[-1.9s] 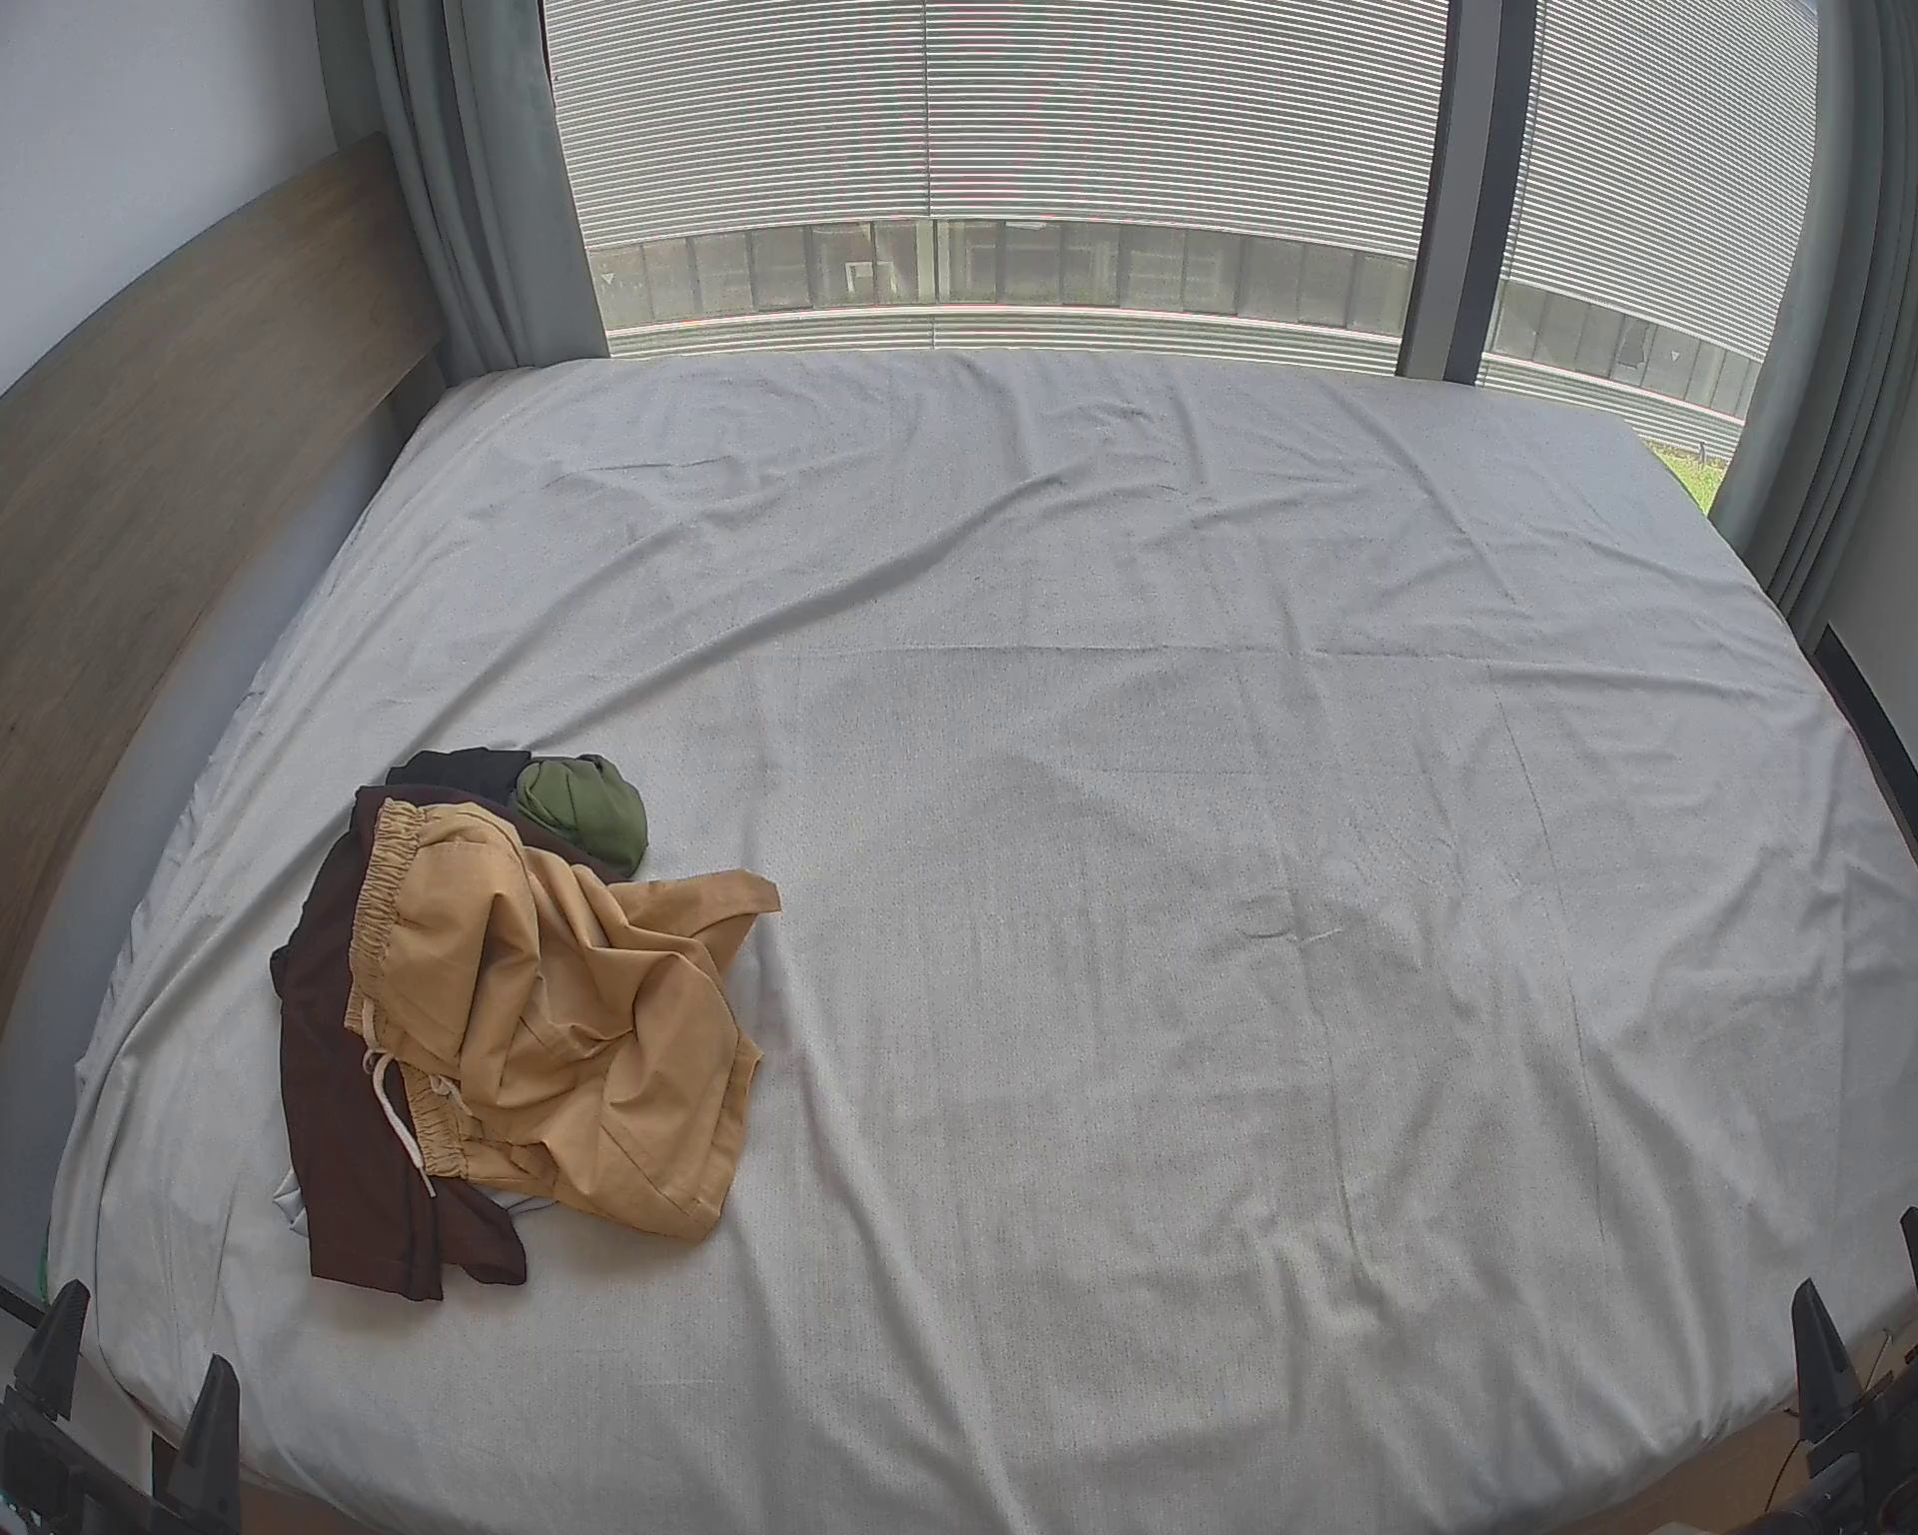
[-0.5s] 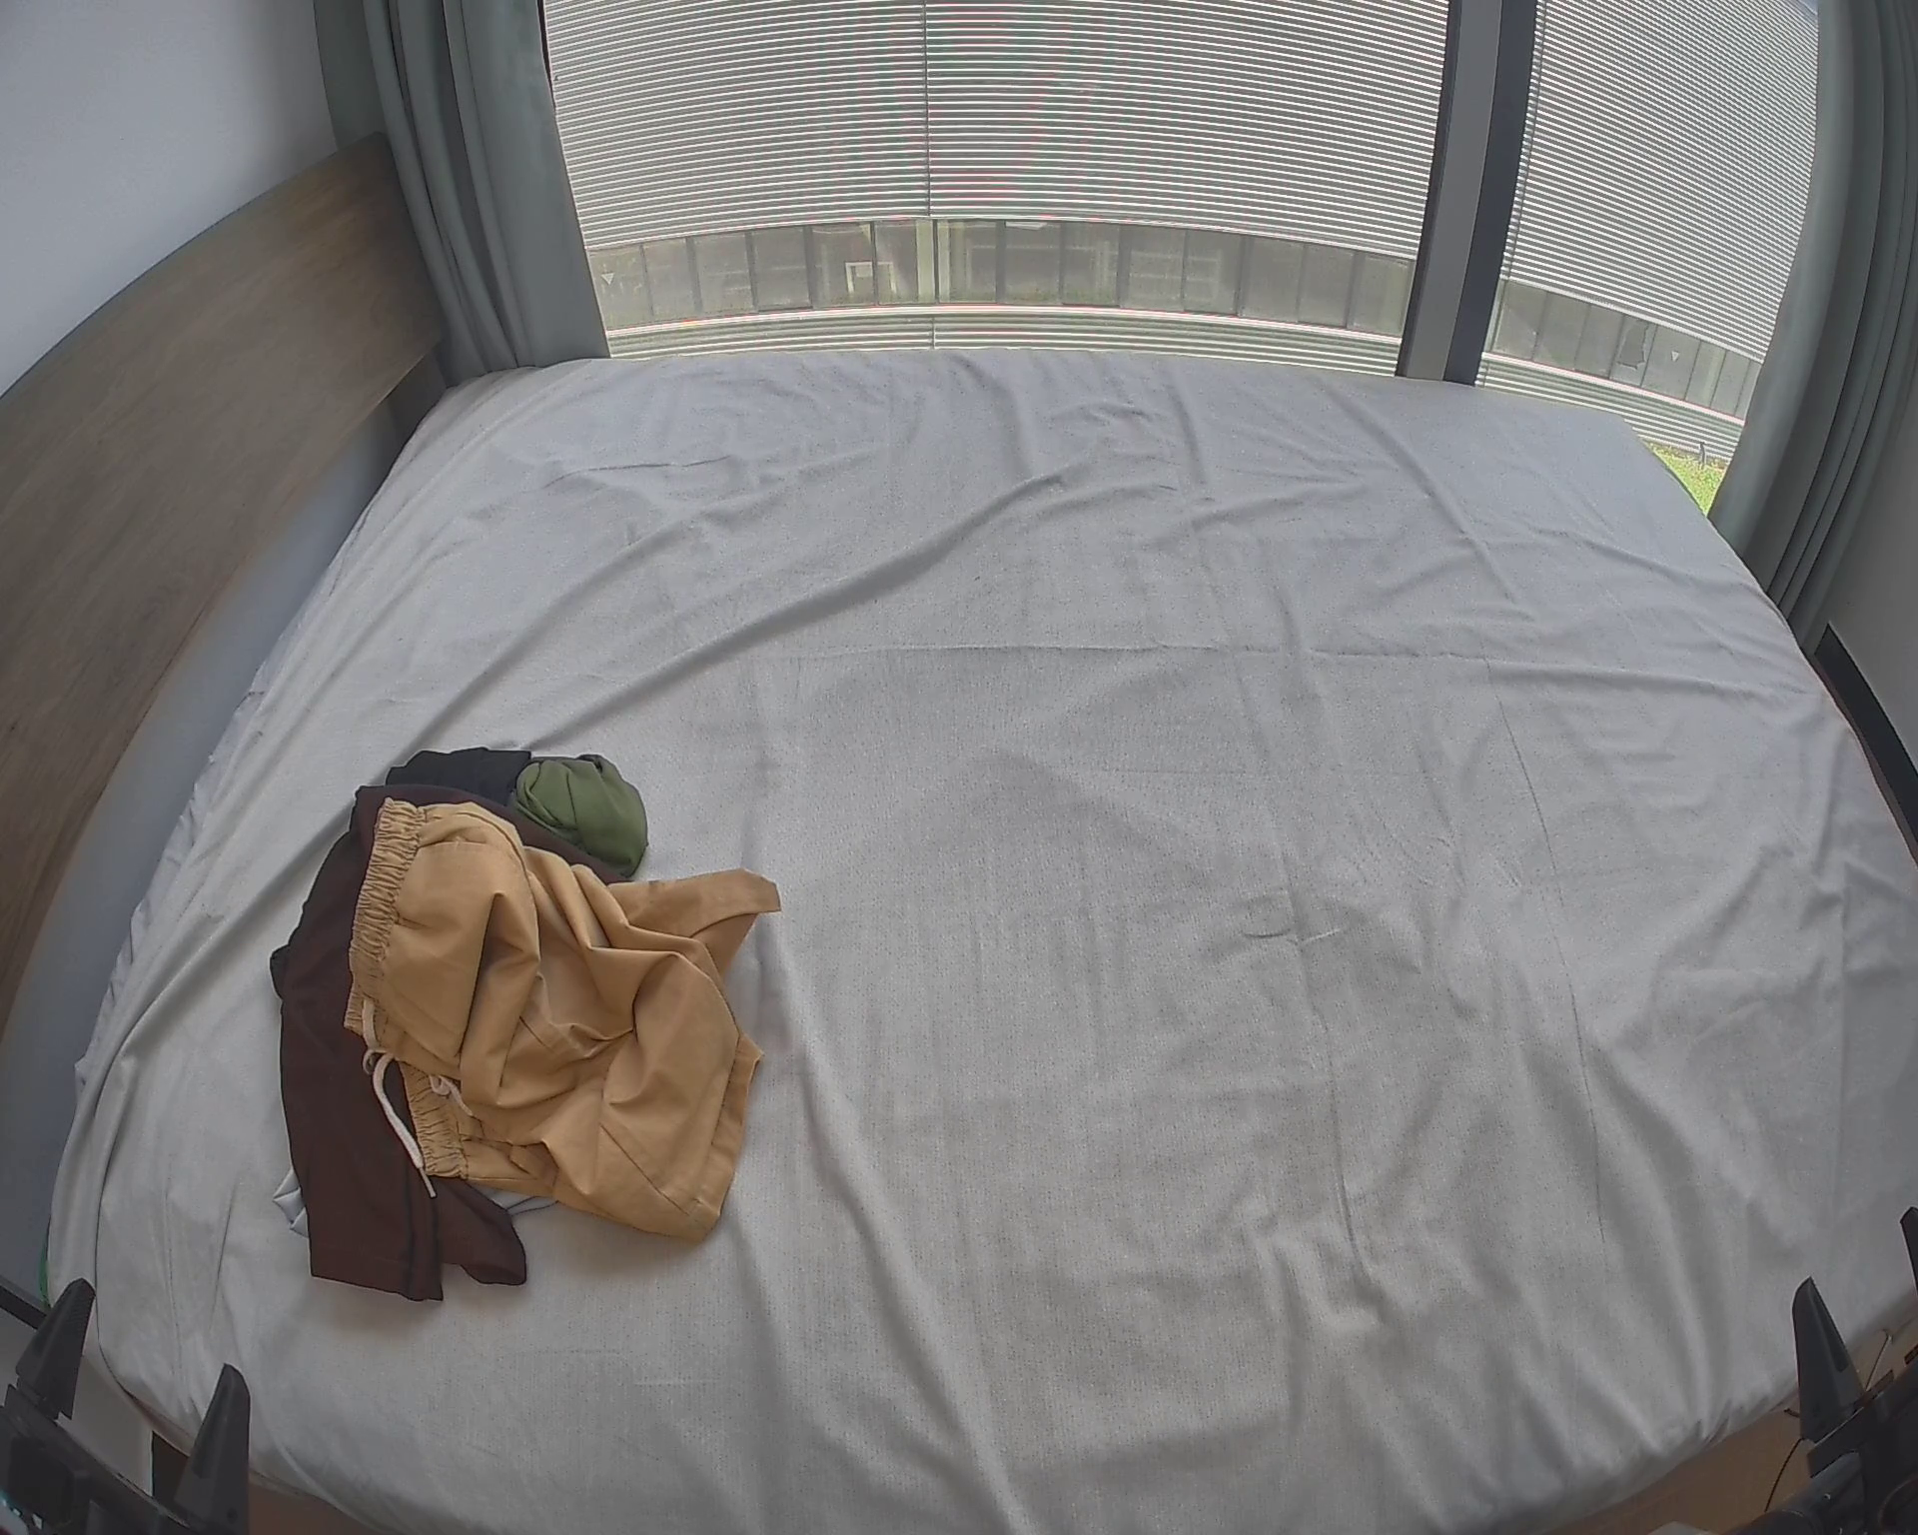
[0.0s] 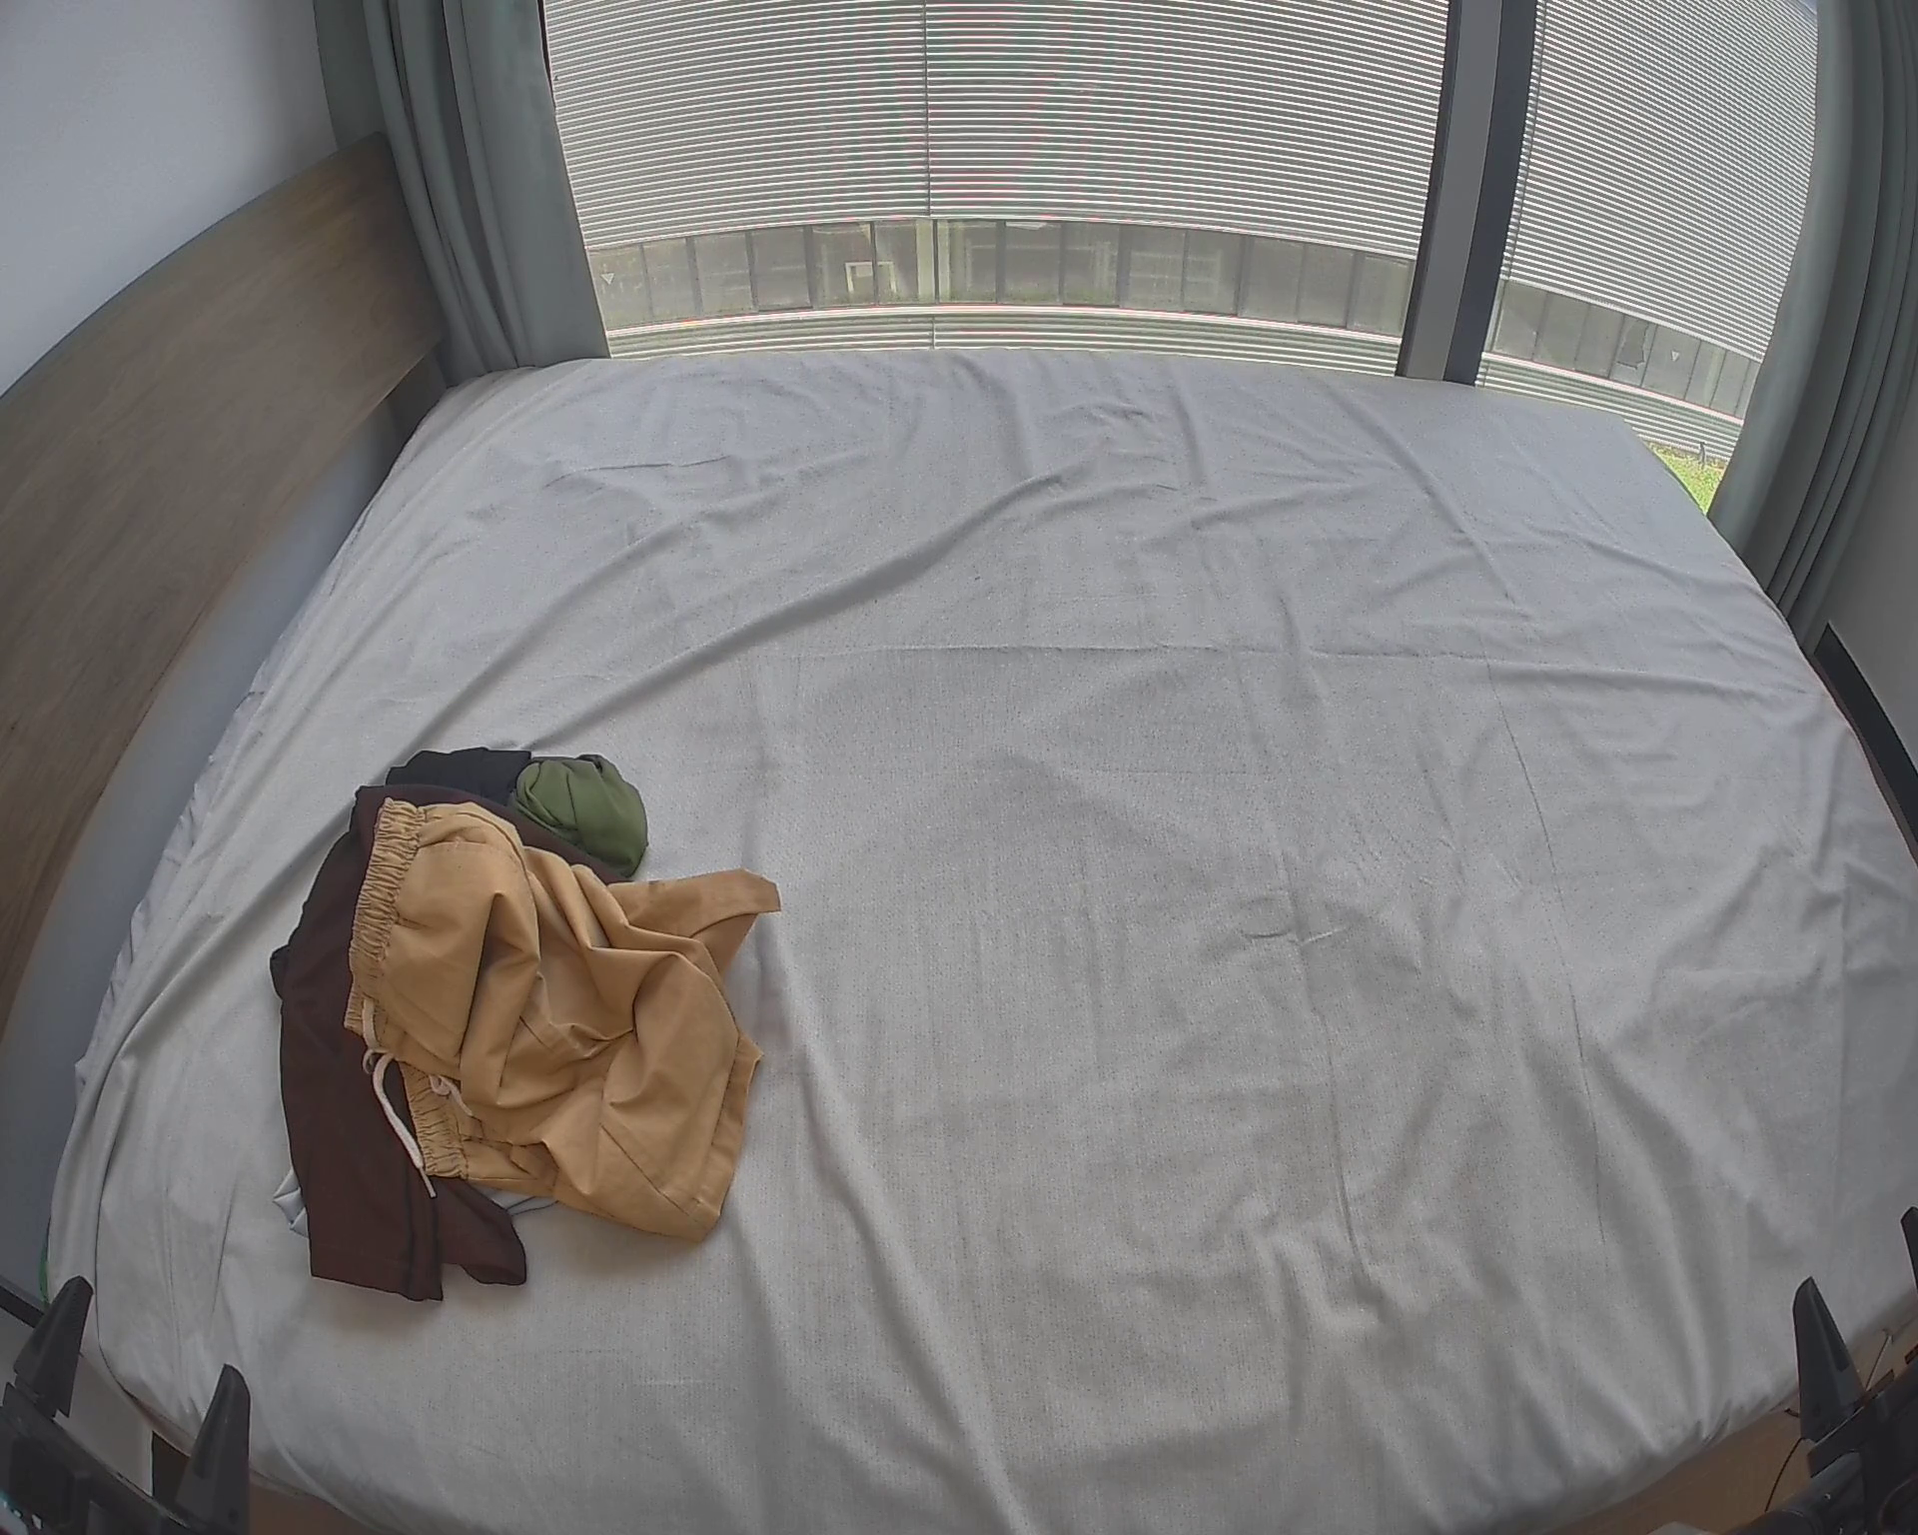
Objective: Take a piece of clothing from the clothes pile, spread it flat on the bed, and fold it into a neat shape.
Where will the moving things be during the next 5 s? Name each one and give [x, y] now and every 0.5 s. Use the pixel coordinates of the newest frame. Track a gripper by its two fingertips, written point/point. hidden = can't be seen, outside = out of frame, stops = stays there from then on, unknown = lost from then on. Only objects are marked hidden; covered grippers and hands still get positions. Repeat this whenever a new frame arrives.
robot's left gripper: [86, 1280]/[228, 1368] outside/[114, 1284] outside/[75, 911] [274, 777]/[396, 779] [305, 805]/[420, 788] [328, 823]/[437, 800] [327, 859]/[428, 827] [357, 833]/[452, 794] [388, 843]/[481, 803] [436, 839]/[468, 826] [486, 837]/[491, 835]

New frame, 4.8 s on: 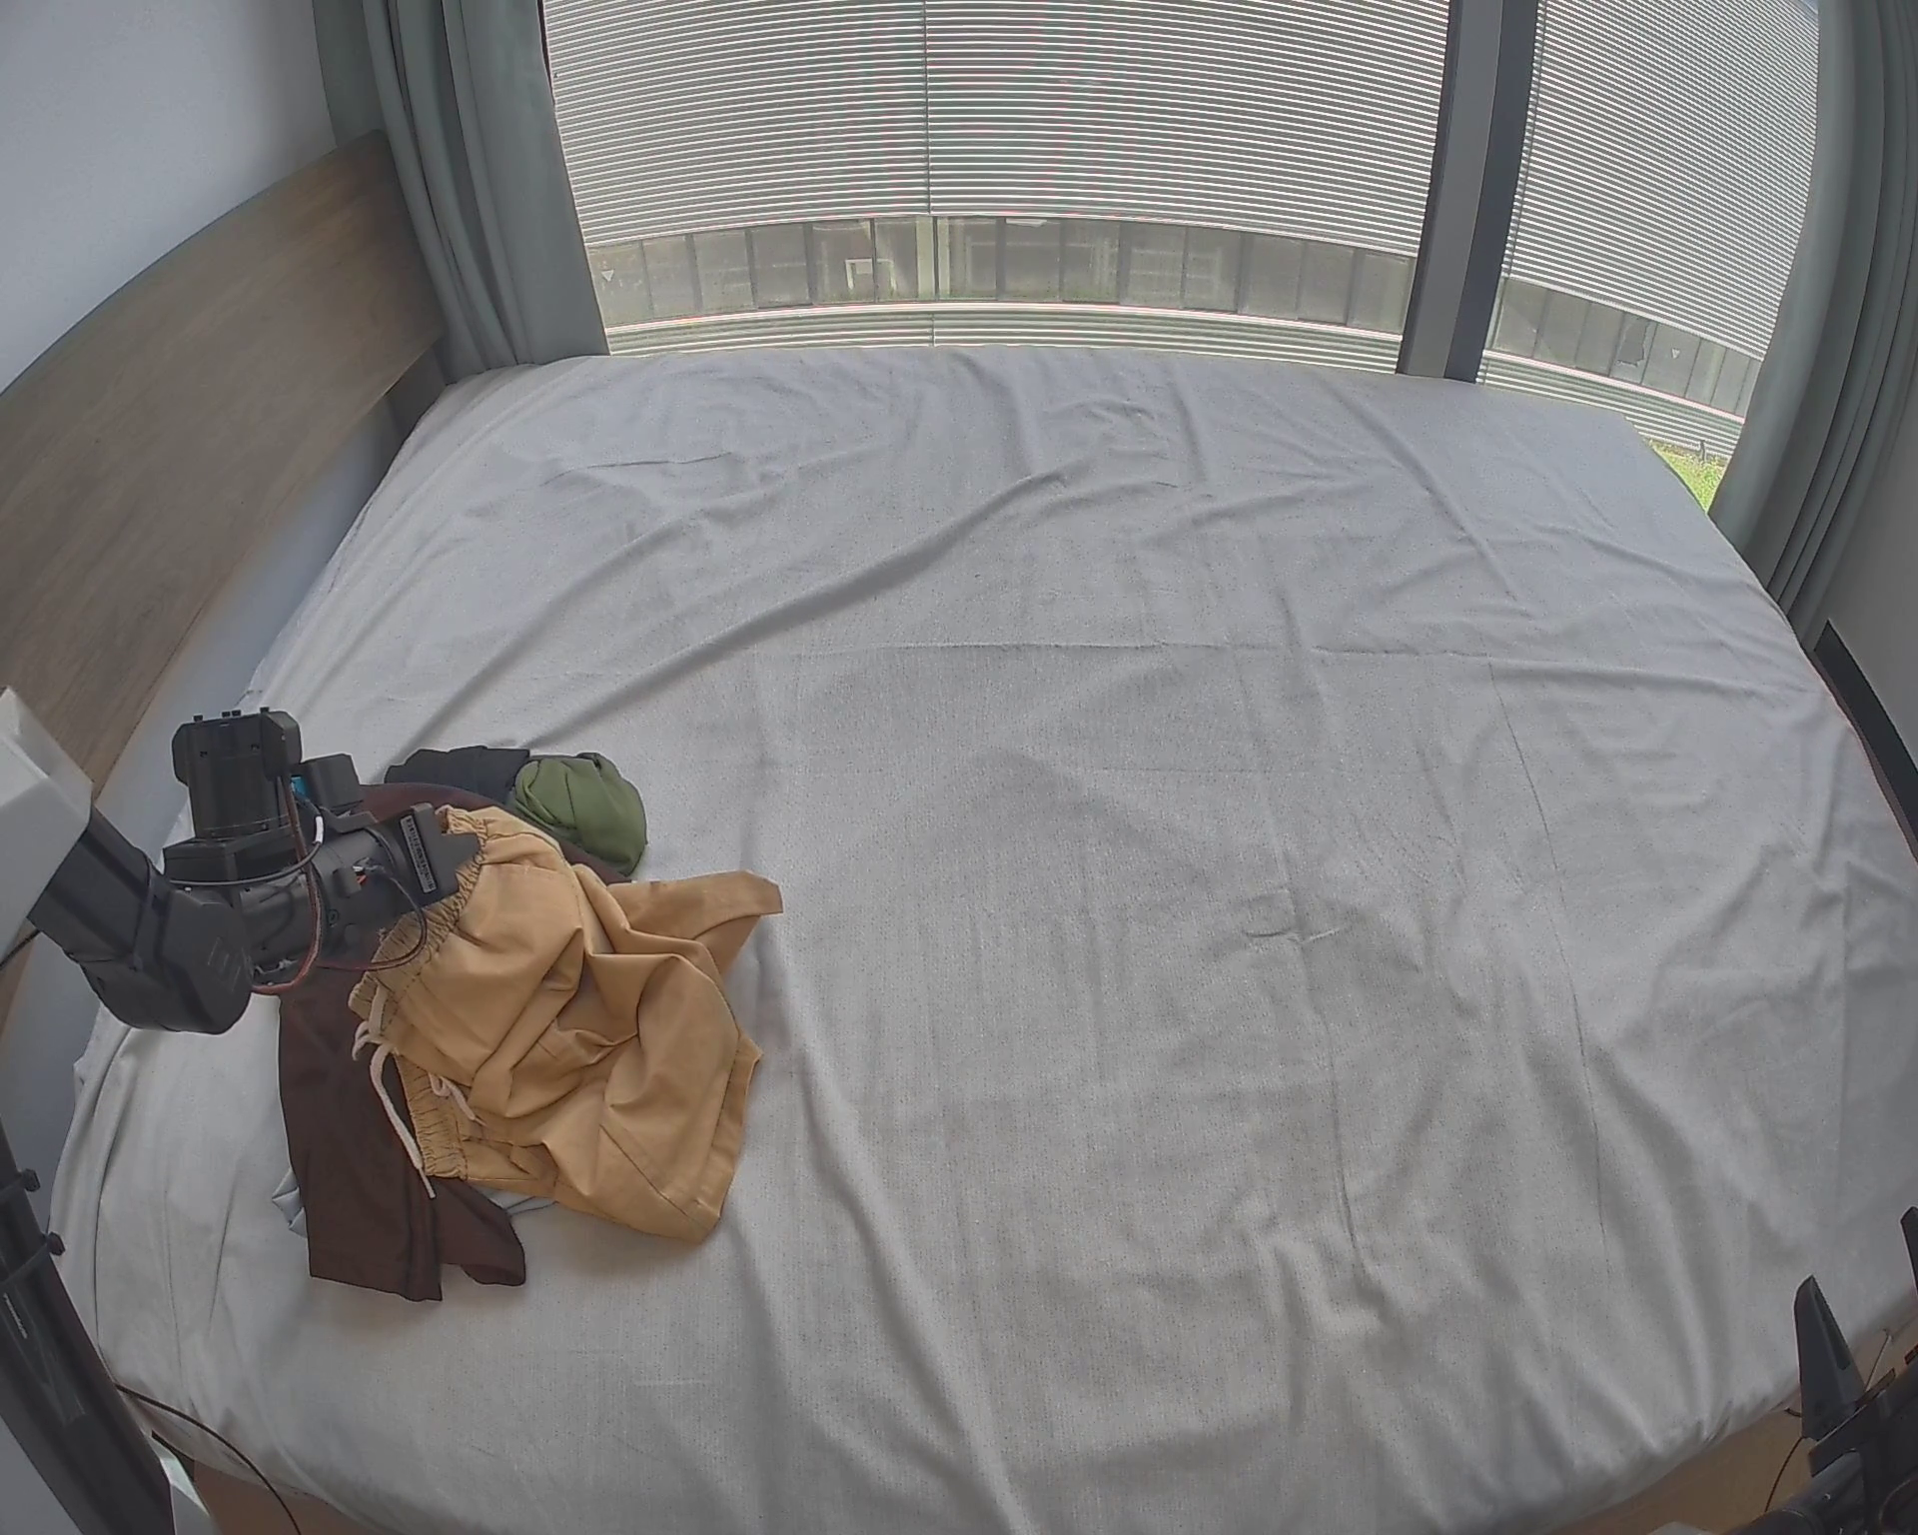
tan drawstring shorts: [564, 1016] [567, 1018] [570, 1019] [575, 1013] [600, 983] [674, 912] [779, 817] [884, 723] [954, 725] [991, 744] [1017, 771]
robot's left gripper: [470, 843]/[475, 841] [492, 864]/[508, 858] [473, 870]/[569, 834] [524, 866]/[531, 864] [574, 728]/[581, 725] [633, 647]/[639, 644] [759, 568]/[765, 566] [854, 354]/[860, 348] [914, 296]/[919, 287] [963, 248]/[967, 240] [979, 328]/[984, 321]

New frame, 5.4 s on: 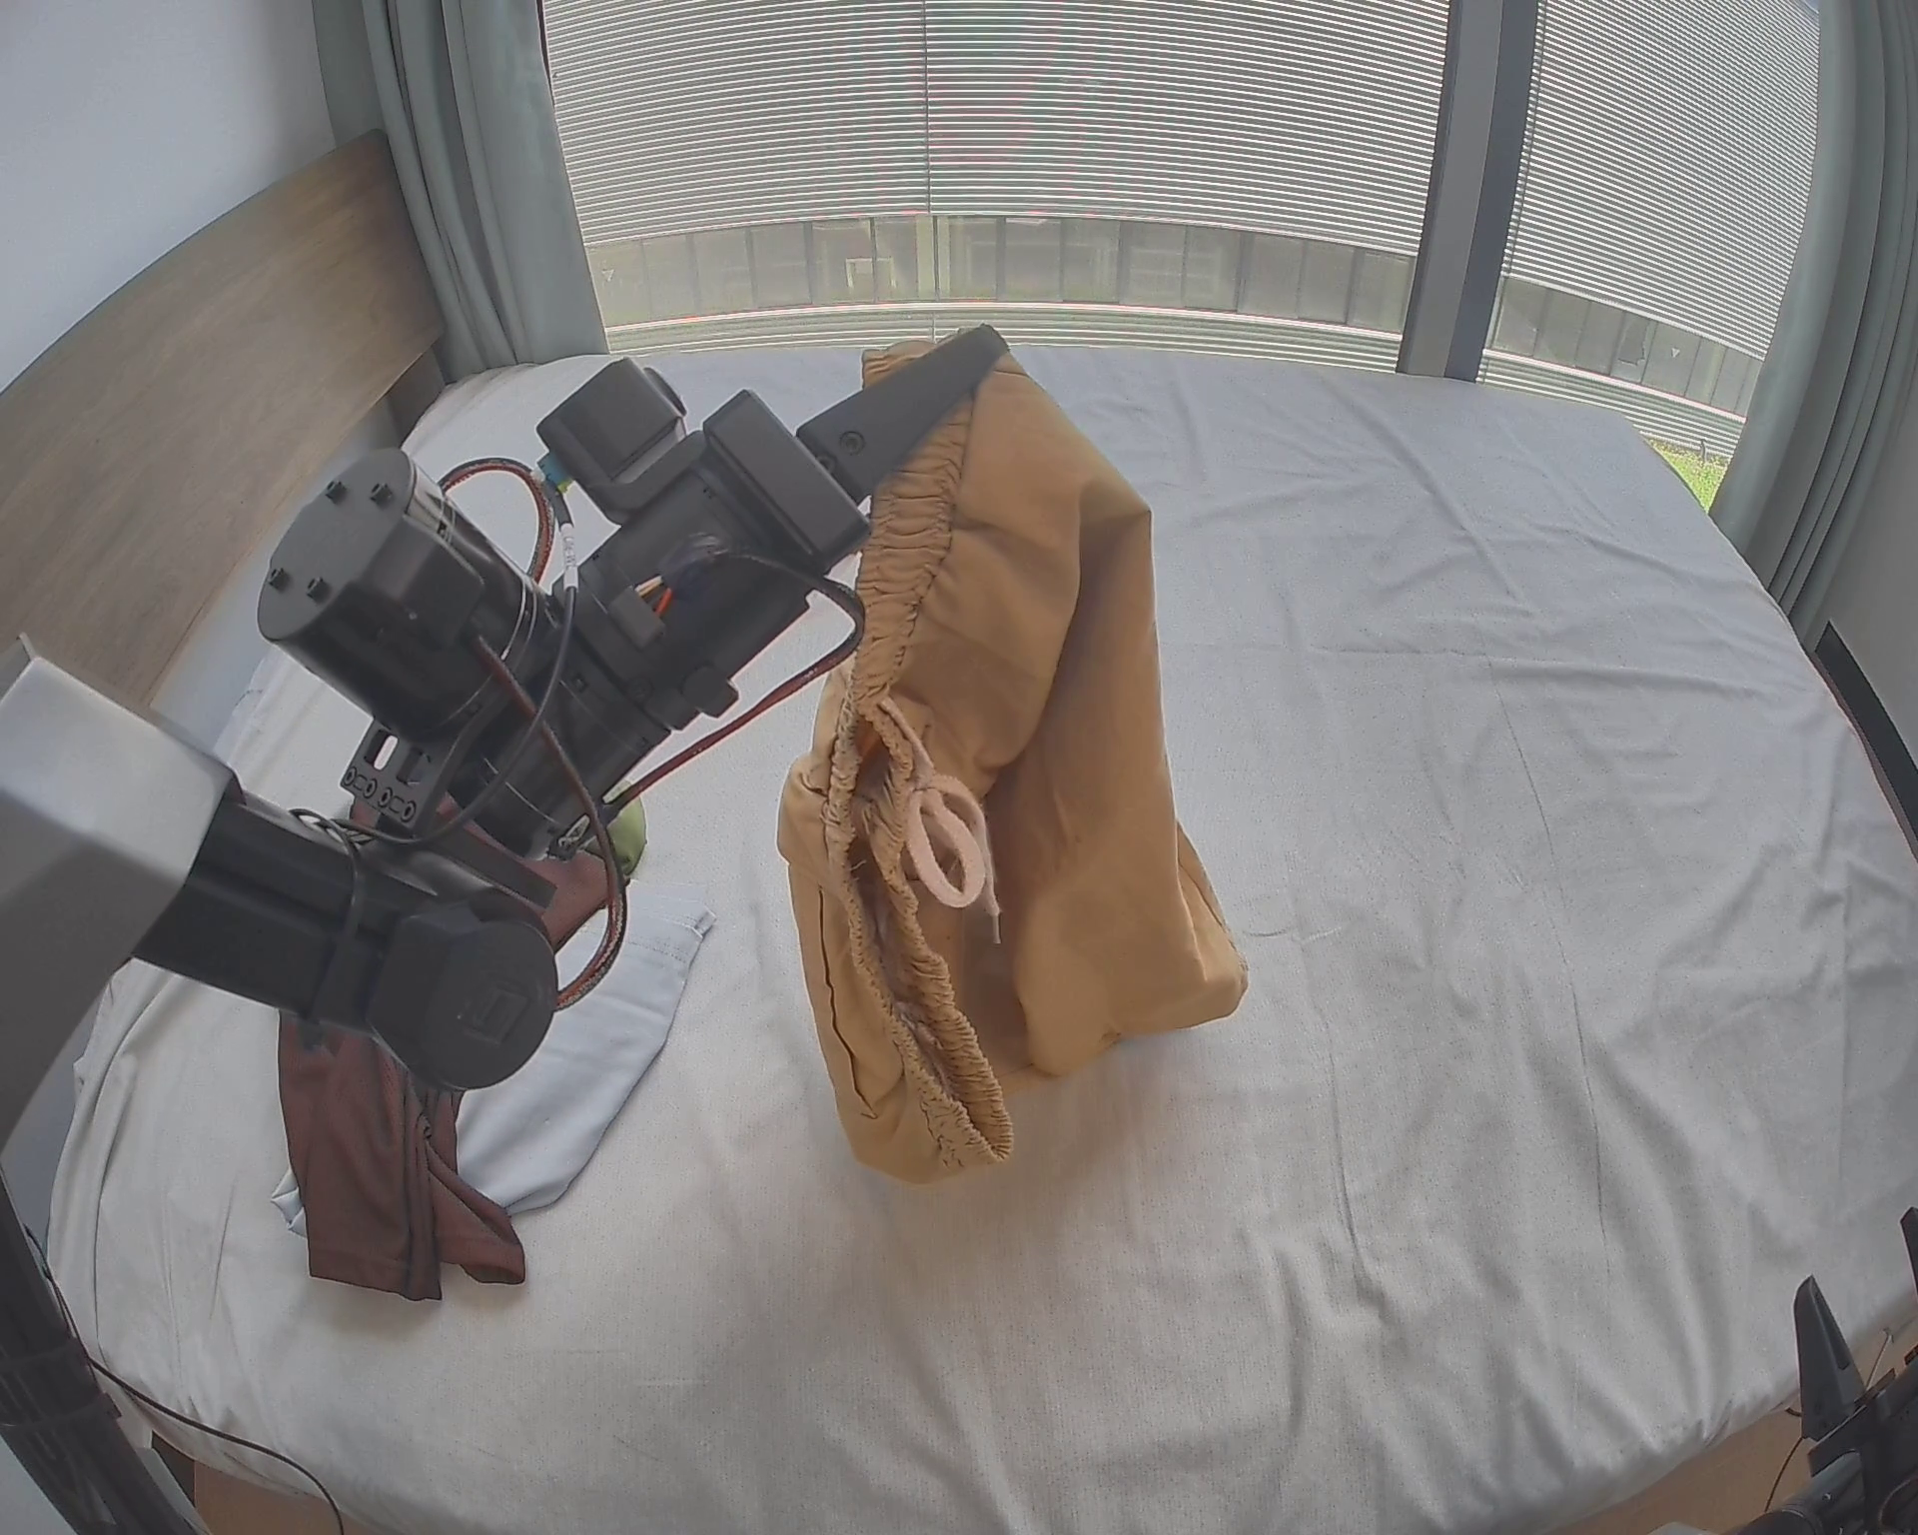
tan drawstring shorts: [998, 773] [994, 777] [973, 792] [958, 794] [952, 791] [946, 792] [940, 796] [935, 804] [926, 811] [911, 814] [903, 816]
robot's left gripper: [981, 341]/[985, 336] [976, 339]/[980, 333] [955, 386]/[960, 381] [941, 385]/[945, 380] [933, 376]/[937, 371] [921, 385]/[925, 380] [919, 392]/[923, 387] [923, 408]/[928, 404] [877, 424]/[882, 421] [852, 426]/[856, 422] [848, 429]/[853, 425]
robot's right gripper: [1816, 1272]/[1913, 1208] [1818, 1270]/[1913, 1207] [1833, 1257]/outside outside [1652, 661]/[1717, 718] [1350, 770]/[1446, 828] [1272, 863]/[1361, 931] [1175, 911]/[1261, 985] [1093, 926]/[1181, 998] [1062, 930]/[1148, 999] [1077, 931]/[1098, 948]

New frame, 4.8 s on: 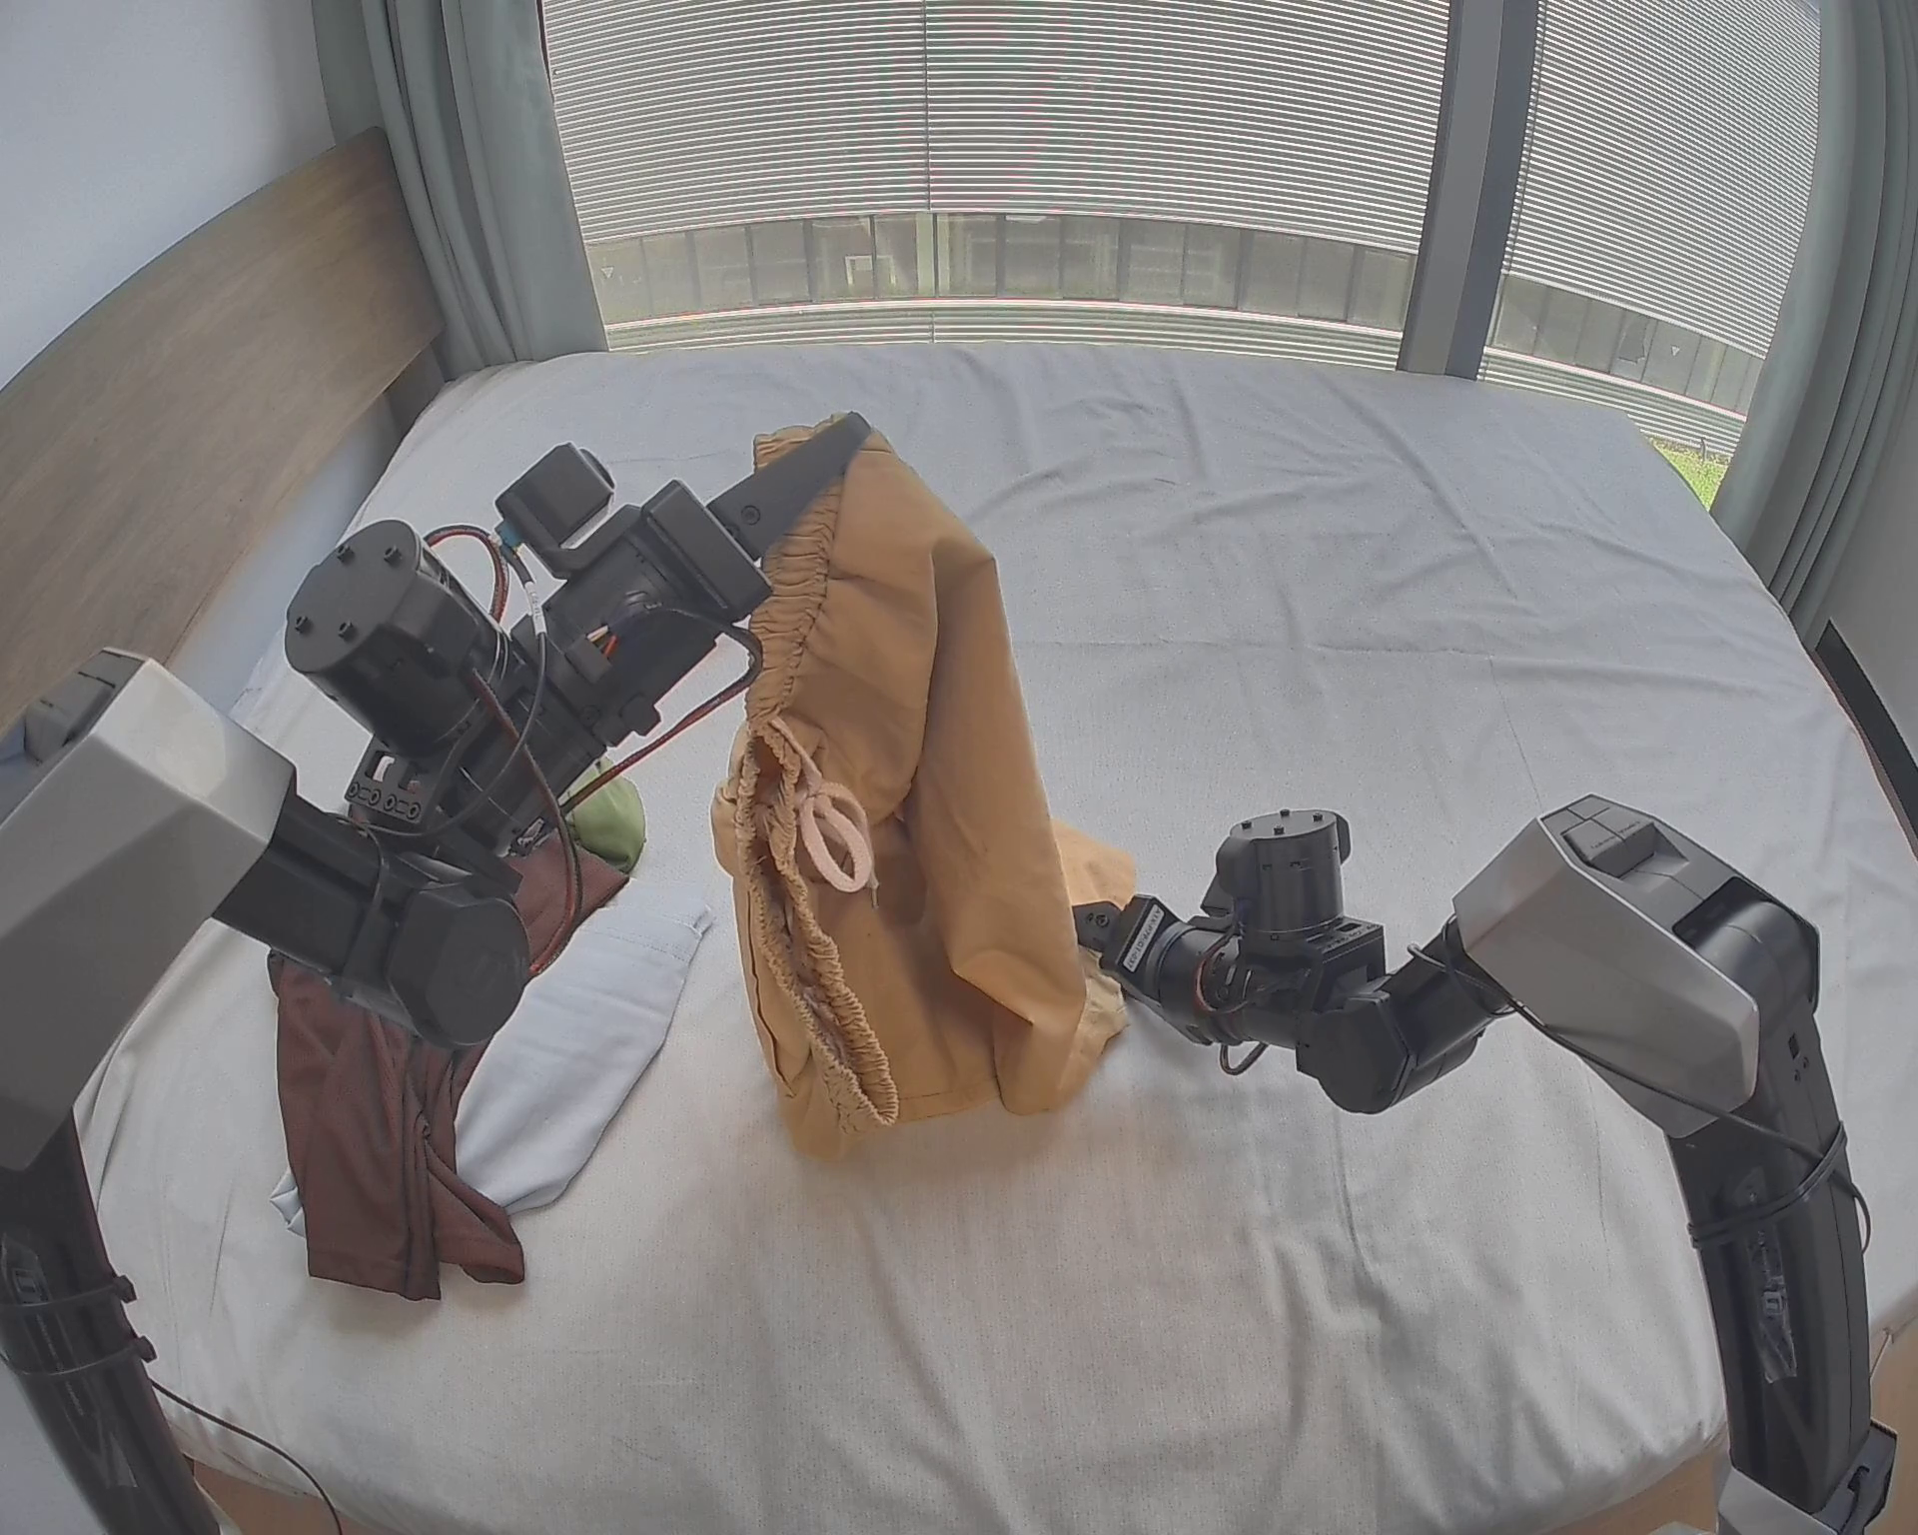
tan drawstring shorts: [902, 815] [905, 818] [907, 856] [906, 880] [895, 881] [886, 886] stops
robot's left gripper: [849, 428]/[853, 424] [848, 428]/[852, 424] [830, 473]/[834, 470] [831, 516]/[835, 513] [813, 517]/[817, 514] [794, 526]/[797, 523] [794, 530]/[797, 527] [794, 531]/[798, 528] [787, 550]/[791, 547] stops
robot's right gripper: [1049, 912]/[1126, 974] [1099, 936]/[1104, 939] [1161, 921]/[1166, 925] [1118, 895]/[1198, 953] [1097, 897]/[1177, 952] [1093, 873]/[1173, 930] [1083, 918]/[1155, 969] [1134, 926]/[1138, 929] [1204, 911]/[1206, 914] [1151, 897]/[1172, 915] [1086, 879]/[1144, 926]

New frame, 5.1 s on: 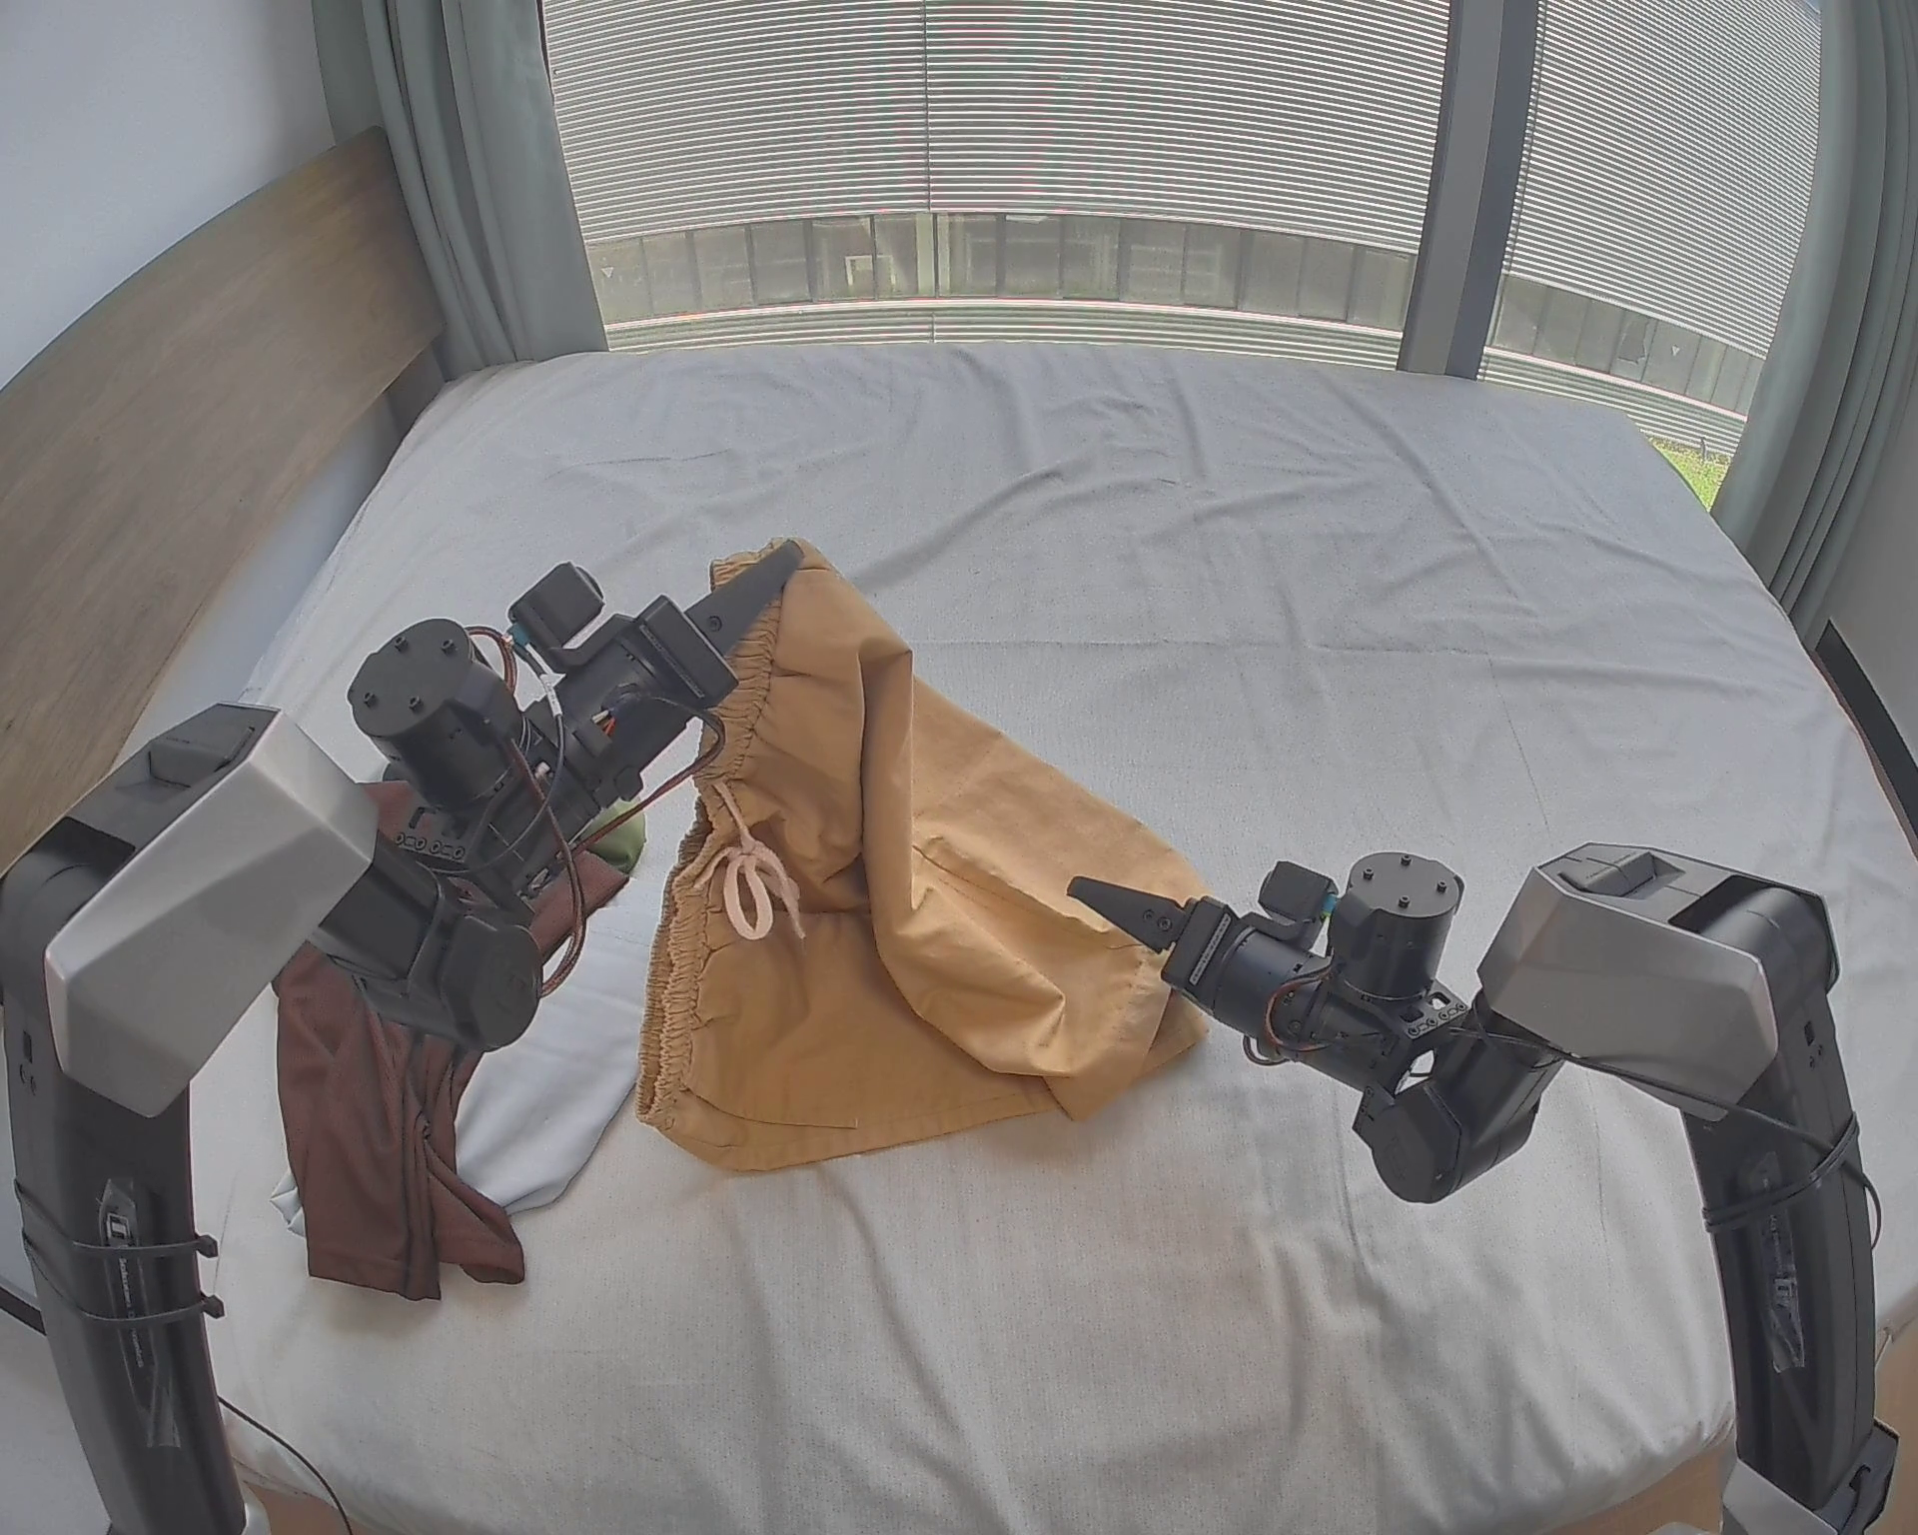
tan drawstring shorts: [887, 899] [889, 899] [891, 896] [892, 888] [925, 857] [978, 795] [1030, 721] [1082, 647] [1128, 600] [1156, 566] [1166, 562]
robot's left gripper: [786, 554]/[790, 551] [789, 552]/[793, 549] [791, 553]/[795, 550] [793, 546]/[797, 544] [787, 499]/[791, 496] [766, 503]/[770, 501] [701, 420]/[705, 417] [694, 393]/[697, 391] [694, 395]/[698, 393] [694, 404]/[698, 402] [636, 368]/[638, 365]
robot's right gripper: [1080, 878]/[1139, 924] [1072, 904]/[1136, 947] [1070, 918]/[1112, 944] [1105, 923]/[1108, 925] [1242, 742]/[1244, 745] [1345, 591]/[1347, 595] [1470, 434]/[1472, 438] [1524, 299]/[1526, 304] [1547, 177]/[1548, 183] [1547, 52]/[1549, 58] [1625, 60]/[1626, 67]

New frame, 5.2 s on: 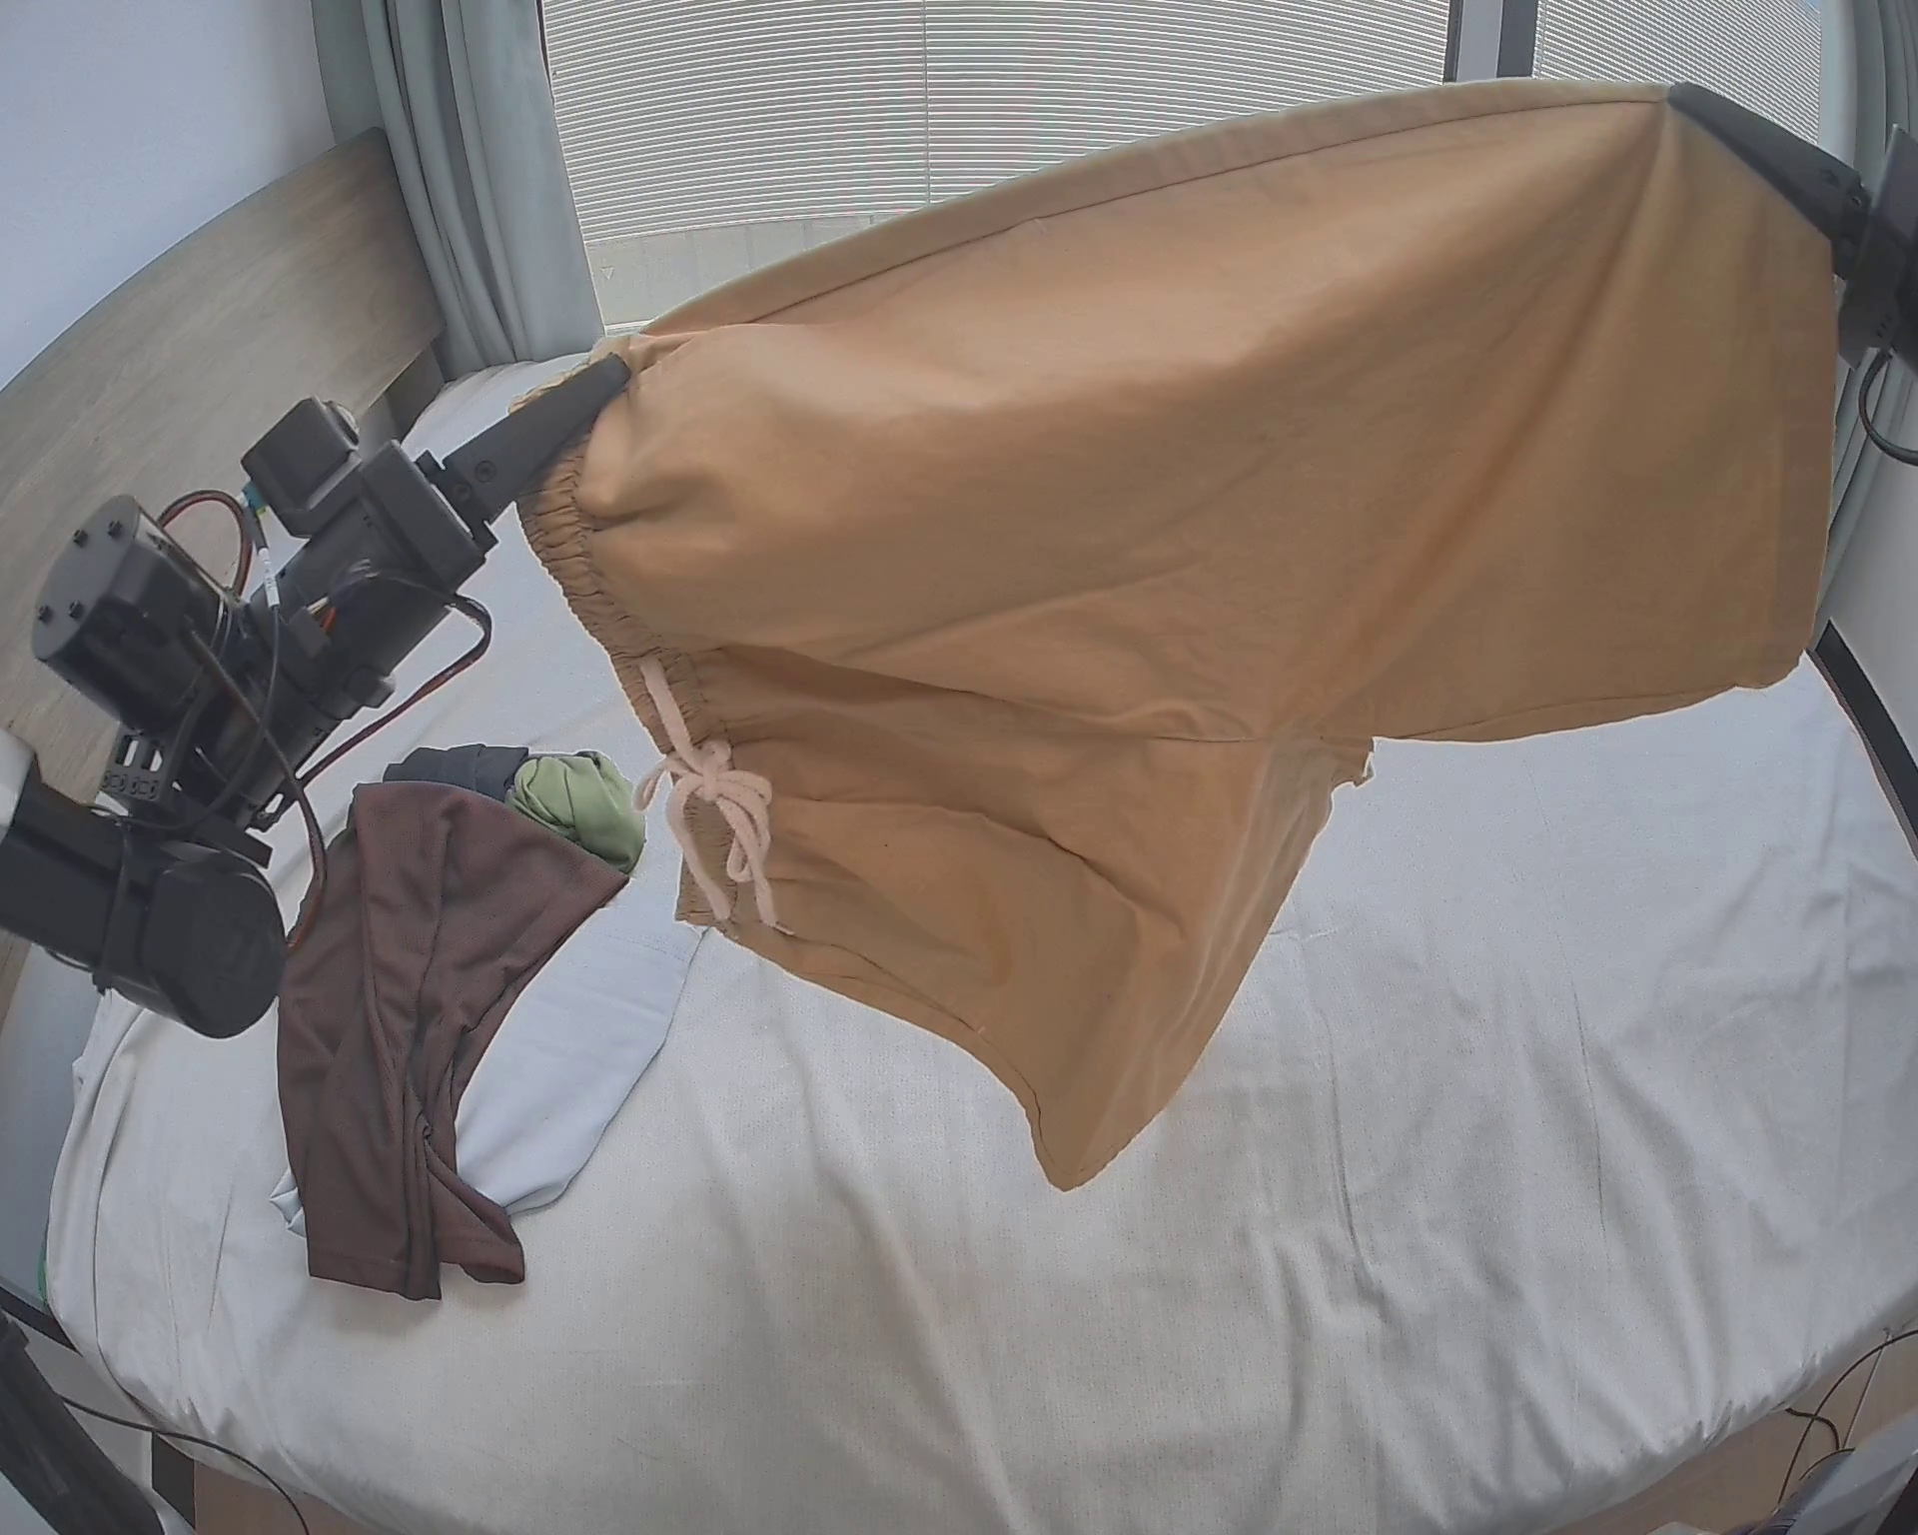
tan drawstring shorts: [1169, 570] [1112, 657] [1067, 717] [1048, 744] [1039, 760] [1036, 781] [1035, 804] [1034, 828] [1031, 857] [1019, 875] [1019, 875]
robot's left gripper: [607, 371]/[609, 368] [557, 363]/[557, 359] [621, 451]/[623, 449] [643, 489]/[646, 486] [668, 489]/[672, 487] [701, 497]/[705, 494] [739, 538]/[742, 535] [775, 613]/[779, 611] [758, 734]/[810, 695] [695, 613]/[758, 557] [636, 421]/[699, 357]
robot's right gripper: [1678, 77]/[1679, 84] [1634, 180]/[1636, 186] [1518, 316]/[1520, 320] [1467, 379]/[1470, 383] [1424, 420]/[1427, 423] [1379, 477]/[1382, 480] [1359, 530]/[1361, 533] [1326, 575]/[1328, 578] [1309, 524]/[1369, 574] [1331, 516]/[1393, 571] [1296, 607]/[1364, 662]

